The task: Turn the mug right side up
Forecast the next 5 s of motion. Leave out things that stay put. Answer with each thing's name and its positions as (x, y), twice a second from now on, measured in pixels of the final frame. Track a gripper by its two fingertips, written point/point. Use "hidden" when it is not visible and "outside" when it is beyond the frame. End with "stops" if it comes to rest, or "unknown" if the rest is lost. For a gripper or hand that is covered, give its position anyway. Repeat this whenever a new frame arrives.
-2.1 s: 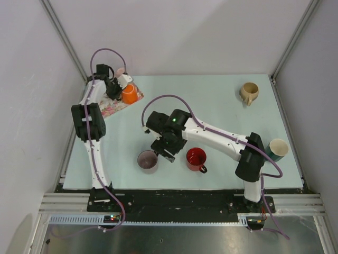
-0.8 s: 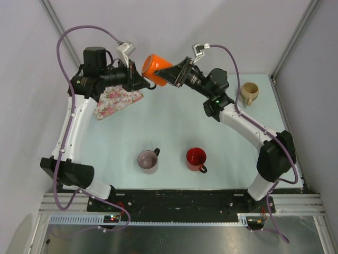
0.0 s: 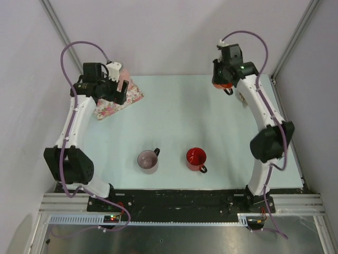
orange mug: (222, 81) (219, 102) (219, 102) (219, 102) (219, 102) (219, 102) (219, 102) (219, 102) (219, 102) hidden hidden
pink mug: (124, 79) (124, 79) (124, 79) (124, 79) (124, 79) (124, 79) (124, 79) (120, 94) (120, 95) stops
floral tray: (116, 99) (116, 99) (116, 99) (116, 99) (116, 99) (116, 99) (116, 99) (112, 113) stops
robot's left gripper: (109, 92)/(126, 99) (95, 106)/(112, 113) (96, 105)/(111, 112) (101, 101)/(114, 109) (96, 109)/(108, 116) (112, 115)/(118, 121) (116, 115)/(116, 115) (112, 131)/(113, 131) (107, 102)/(118, 113) (109, 77)/(123, 84) (115, 87)/(129, 92)
robot's right gripper: (212, 81)/(215, 81) (211, 106)/(213, 105) (208, 107)/(217, 106) (204, 95)/(216, 92) (196, 108)/(207, 103) (197, 113)/(208, 107) (199, 117)/(210, 111) (198, 118)/(209, 111) (196, 120)/(207, 113) (198, 124)/(208, 118) (200, 128)/(210, 122)

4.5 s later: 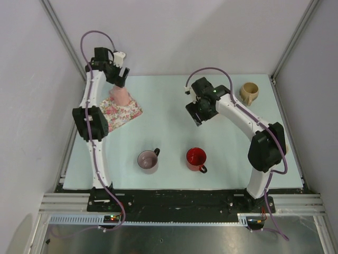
pink mug: (120, 95) (121, 98) (121, 100) (123, 101) (123, 101) (123, 101) (122, 86) (155, 65) (169, 70) (236, 75) hidden
robot's left gripper: (110, 79)/(124, 85) (115, 88)/(129, 93) (116, 96)/(129, 101) (106, 94)/(118, 103) (108, 101)/(114, 109) (114, 105)/(114, 105) (113, 95)/(114, 95) (148, 77)/(149, 78) (150, 85)/(158, 92) (120, 92)/(135, 98) (98, 88)/(117, 94)
robot's right gripper: (198, 125)/(208, 118) (200, 128)/(210, 122) (200, 129)/(210, 123) (199, 131)/(209, 124) (199, 133)/(209, 127) (200, 134)/(210, 128) (177, 115)/(192, 107) (157, 78)/(165, 76) (164, 77)/(164, 77) (230, 75)/(230, 75) (172, 118)/(172, 117)

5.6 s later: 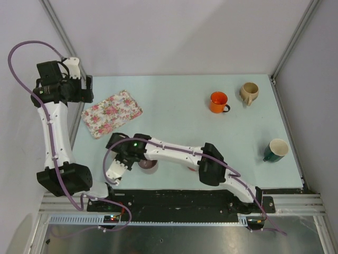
pink mug: hidden (123, 158) (121, 161) (119, 162) (117, 163) (113, 165) stops
robot's left gripper: (71, 94)/(92, 96) (70, 96)/(91, 97) (73, 96)/(92, 97) (72, 96)/(92, 97) (72, 95)/(92, 97) (73, 96)/(93, 98) (74, 96)/(93, 98) (91, 91)/(110, 95) (100, 112)/(120, 119) (96, 127)/(116, 128) (97, 129)/(117, 128)
robot's right gripper: (127, 151)/(127, 151) (130, 156)/(129, 156) (128, 161)/(128, 161) (128, 163)/(127, 163) (127, 165)/(126, 165) (124, 164)/(118, 163) (126, 160)/(108, 157) (141, 128)/(140, 107) (235, 107)/(256, 107) (251, 129)/(270, 138) (245, 134)/(264, 142)

